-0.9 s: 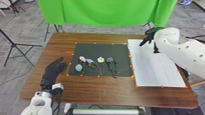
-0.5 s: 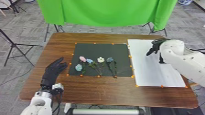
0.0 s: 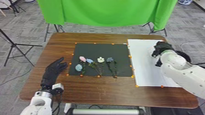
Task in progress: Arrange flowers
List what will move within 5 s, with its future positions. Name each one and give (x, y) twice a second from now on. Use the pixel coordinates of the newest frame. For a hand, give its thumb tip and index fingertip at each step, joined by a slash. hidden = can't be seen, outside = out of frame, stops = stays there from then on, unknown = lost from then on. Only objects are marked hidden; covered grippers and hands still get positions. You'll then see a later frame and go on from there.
white carnation flower: (153, 52) (160, 46) (142, 54) (130, 59) (126, 63) (122, 65) hidden (120, 67) stops
left black-gloved robot hand: (63, 57)/(66, 63) (63, 57)/(67, 63) (63, 58)/(67, 63) (63, 58)/(67, 63) (63, 58)/(67, 63) (63, 58)/(67, 63) (64, 57)/(67, 63) (64, 57)/(68, 63) (65, 57)/(68, 62) (59, 52)/(63, 58) (55, 50)/(60, 55)
right black-gloved robot hand: (154, 56)/(152, 54) (161, 47)/(155, 42) (141, 57)/(137, 52) (127, 60)/(130, 55) (121, 64)/(125, 59) (117, 67)/(122, 62) (115, 65)/(121, 60) (122, 60)/(124, 51) (159, 52)/(132, 32) (176, 47)/(148, 34) (187, 44)/(159, 36)

